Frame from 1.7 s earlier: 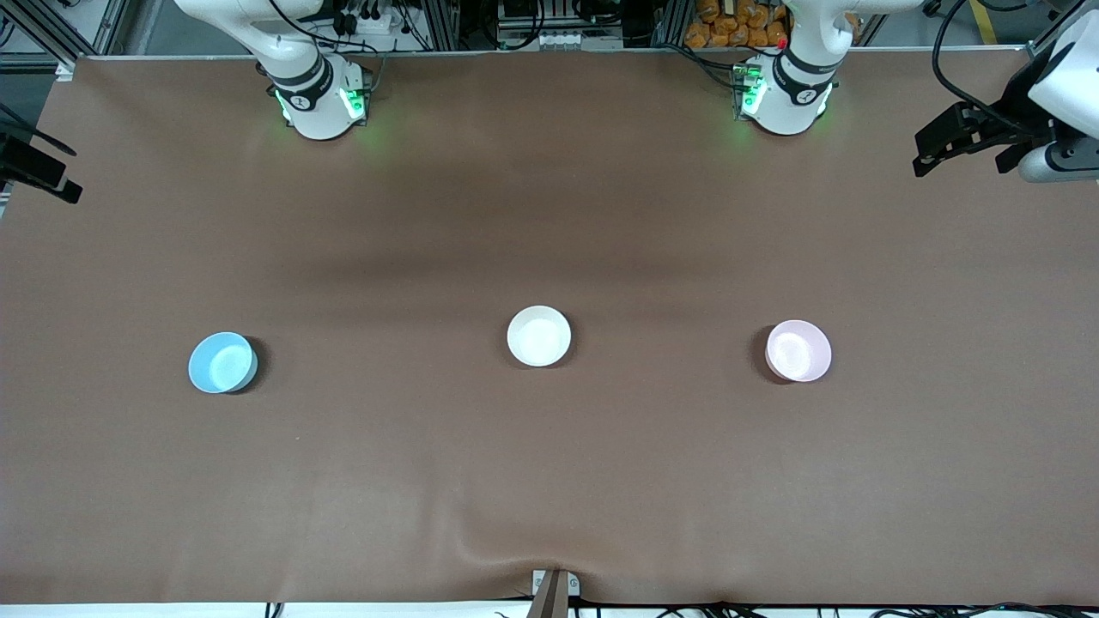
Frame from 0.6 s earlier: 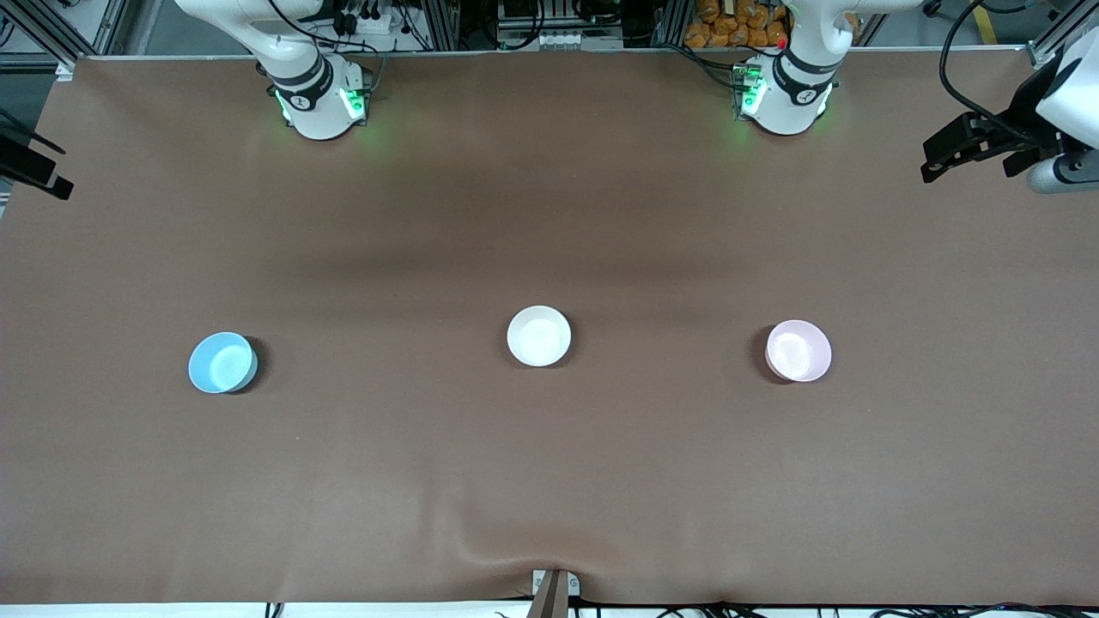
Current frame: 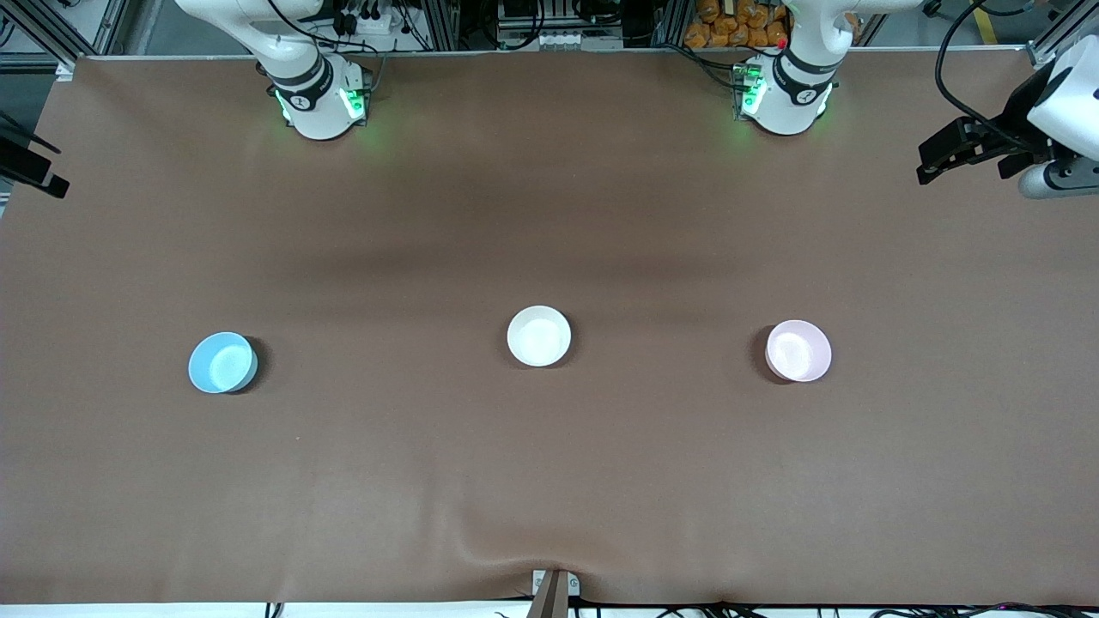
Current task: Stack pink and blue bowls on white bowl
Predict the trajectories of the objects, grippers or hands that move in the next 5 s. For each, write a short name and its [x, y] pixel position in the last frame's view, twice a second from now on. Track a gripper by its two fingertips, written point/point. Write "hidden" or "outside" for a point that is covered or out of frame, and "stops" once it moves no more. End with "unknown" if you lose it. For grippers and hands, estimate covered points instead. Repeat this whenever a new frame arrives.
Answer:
robot's left gripper: [923, 178]/[997, 172] [919, 180]/[993, 174] [918, 181]/[992, 175] [918, 181]/[991, 175] [915, 196]/[986, 189] [894, 238]/[960, 232] [869, 282]/[928, 275] [842, 314]/[895, 307] [824, 352]/[870, 344] [814, 353]/[857, 346] [819, 350]/[841, 346]

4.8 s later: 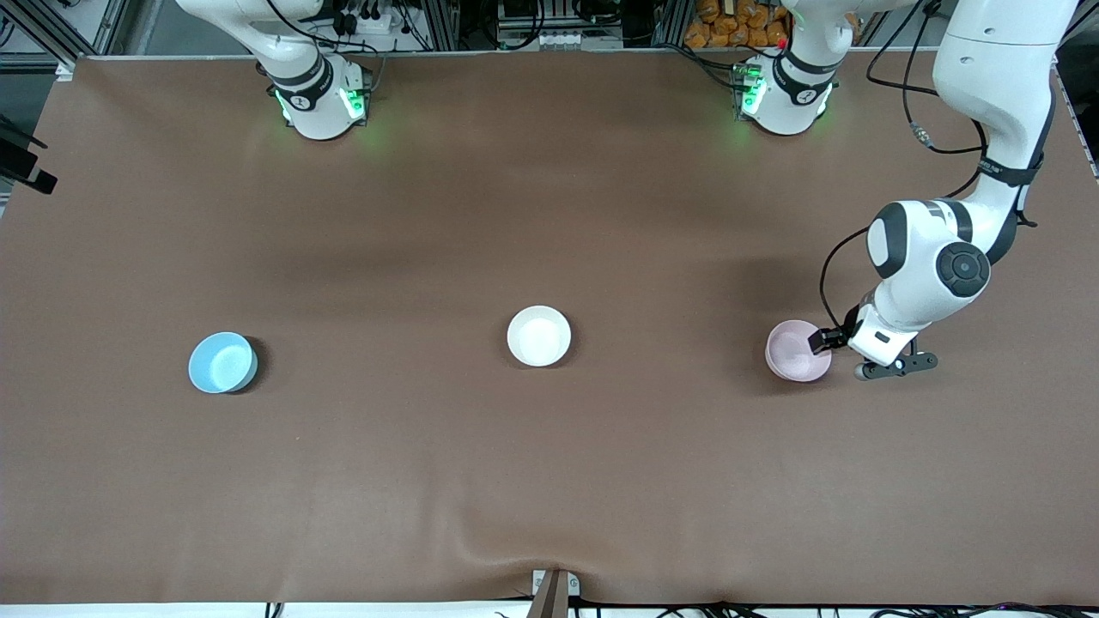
pink bowl: [799, 350] [790, 348] [781, 346] [732, 331] [672, 313] [613, 295] [582, 304] [550, 314] [532, 320] [534, 323] [541, 335]
robot's left gripper: [815, 351]/[851, 345] [825, 348]/[829, 348] [817, 346]/[818, 346] [785, 326]/[786, 326] [706, 301]/[707, 301] [643, 291]/[645, 290] [590, 288]/[591, 288] [564, 299]/[565, 299] [559, 310]/[561, 309] [560, 309]/[561, 309] [553, 317]/[569, 311]
robot's right gripper: outside/[50, 186] outside/[50, 186] outside/[50, 186] outside/[51, 186] outside/[51, 186] outside/[51, 186] outside/[51, 186] [14, 225]/[80, 235] [131, 313]/[186, 322] [191, 353]/[239, 352] [175, 353]/[219, 346]

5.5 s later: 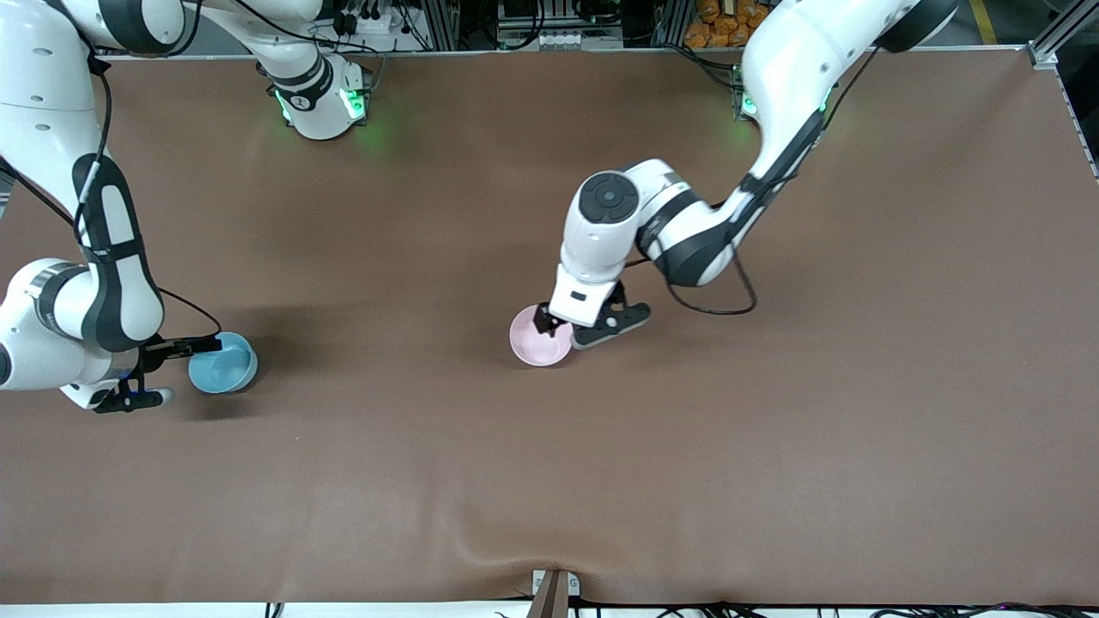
blue bowl: [223, 362] [225, 362] [226, 362] [237, 376] [322, 374] [412, 359] [474, 340] [516, 328] [541, 327] stops
robot's left gripper: [552, 332]/[596, 313] [613, 324]/[665, 306] [715, 301]/[775, 284] [836, 256]/[904, 240] [889, 239]/[959, 228] [908, 229]/[979, 217] [906, 230]/[975, 219] [912, 231]/[981, 220] [917, 230]/[988, 222] [951, 228]/[1024, 218] [959, 209]/[1032, 199]
robot's right gripper: [175, 350]/[217, 344] [179, 350]/[217, 345] [203, 350]/[209, 349] [208, 382]/[210, 382] [288, 393]/[289, 393] [390, 370]/[391, 370] [454, 340]/[455, 340] [492, 325]/[493, 325] [516, 326]/[517, 326] stops

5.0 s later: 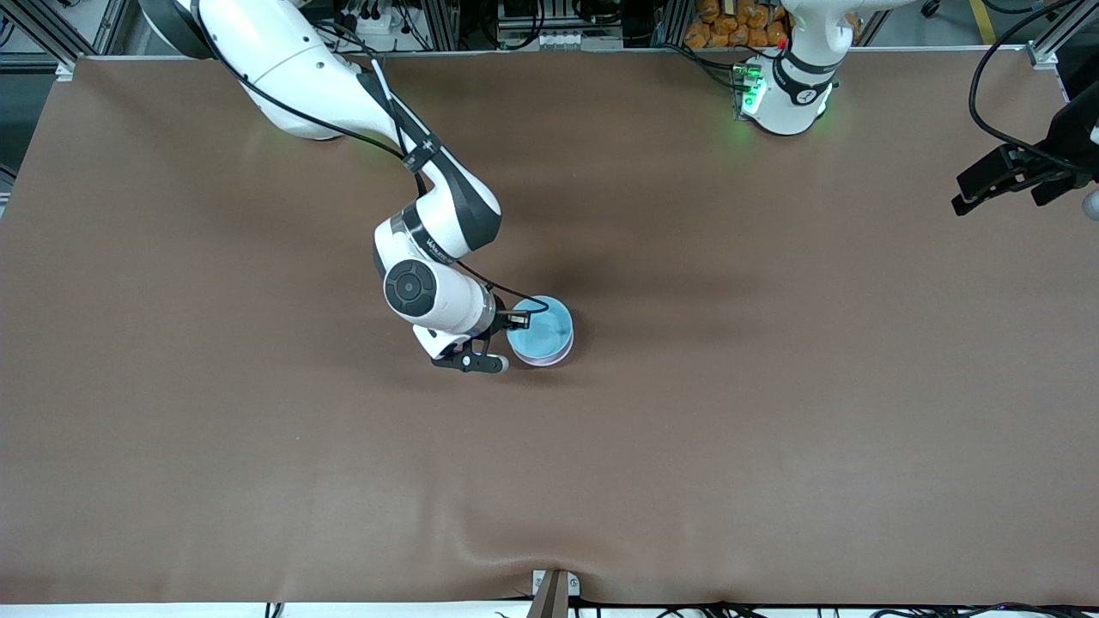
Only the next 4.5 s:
robot's left gripper: [959, 210]/[1032, 200] [960, 206]/[1032, 196] [955, 207]/[1027, 197] [944, 207]/[1016, 198] [940, 202]/[1011, 193] [941, 200]/[1011, 191] [937, 202]/[1006, 192] [931, 196]/[1000, 187] [927, 191]/[997, 183] [931, 186]/[1003, 177]
robot's right gripper: [512, 325]/[513, 325] [511, 325]/[513, 325] [499, 323]/[525, 325] [484, 328]/[528, 332] [394, 318]/[446, 319] [197, 294]/[259, 284] [60, 230]/[128, 220] [9, 181]/[85, 177] stops

